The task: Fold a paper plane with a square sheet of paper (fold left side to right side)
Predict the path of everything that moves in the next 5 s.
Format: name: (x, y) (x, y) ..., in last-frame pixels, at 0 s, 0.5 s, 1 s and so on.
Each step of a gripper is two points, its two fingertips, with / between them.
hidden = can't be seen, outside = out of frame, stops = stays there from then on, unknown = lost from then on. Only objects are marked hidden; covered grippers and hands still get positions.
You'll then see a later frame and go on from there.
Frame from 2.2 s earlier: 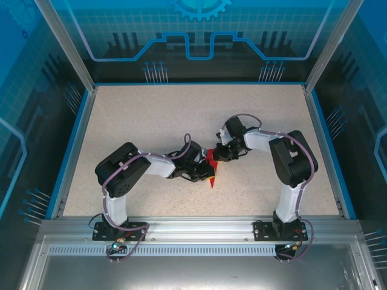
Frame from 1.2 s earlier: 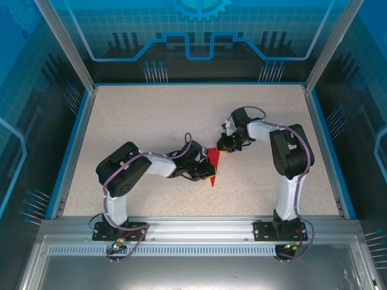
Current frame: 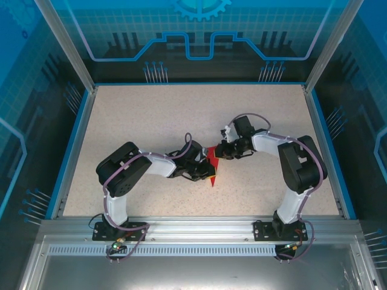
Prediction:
robot's left gripper: (215, 175)/(215, 175) (213, 177)/(215, 176) (216, 180)/(219, 179) (215, 183)/(218, 182) (214, 184)/(217, 183) (214, 185)/(217, 184) (216, 189)/(219, 188) (215, 189)/(219, 188) (217, 179)/(222, 178) (217, 181)/(221, 180) (217, 184)/(221, 183)

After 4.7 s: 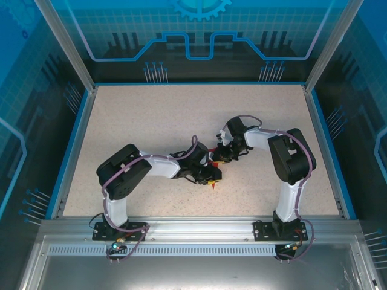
red paper plane: (212, 164) (212, 165) (212, 165) (213, 164) (212, 163) (204, 164) (210, 168) (211, 169) (211, 169) (211, 169) (213, 152)
robot's left gripper: (217, 182)/(221, 180) (216, 186)/(221, 185) (211, 195)/(215, 194) (190, 171)/(198, 168) (181, 166)/(190, 164) (168, 161)/(180, 158) (163, 159)/(176, 156) (164, 161)/(178, 158) (163, 162)/(178, 159) (163, 162)/(179, 159) (163, 162)/(182, 158)
robot's right gripper: (213, 162)/(215, 162) (213, 163)/(215, 163) (213, 162)/(215, 162) (214, 146)/(225, 145) (216, 163)/(220, 162) (208, 157)/(208, 157) (215, 167)/(218, 167) (215, 165)/(224, 163) (212, 176)/(220, 173) (211, 177)/(215, 176) (213, 150)/(214, 150)

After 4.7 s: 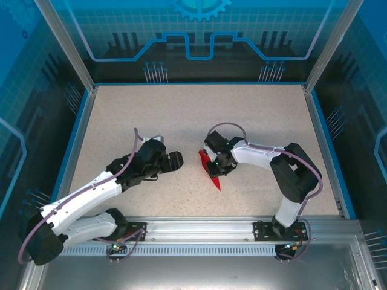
red paper plane: (211, 167) (214, 139) (216, 123) stops
robot's left gripper: (163, 162)/(179, 158) (165, 161)/(184, 159) (167, 161)/(186, 162) (167, 158)/(186, 160) (168, 146)/(188, 152) (168, 144)/(188, 150) (164, 142)/(184, 147) (140, 136)/(163, 136) (119, 145)/(141, 143) (121, 143)/(142, 142) (128, 134)/(148, 135)
robot's right gripper: (212, 175)/(213, 175) (217, 136)/(218, 136) (216, 131)/(217, 131) (216, 132)/(218, 132) (215, 132)/(218, 131) (215, 133)/(219, 132) (215, 130)/(222, 129) (240, 124)/(260, 123) (258, 145)/(280, 146) (253, 137)/(274, 136) (252, 134)/(272, 132)

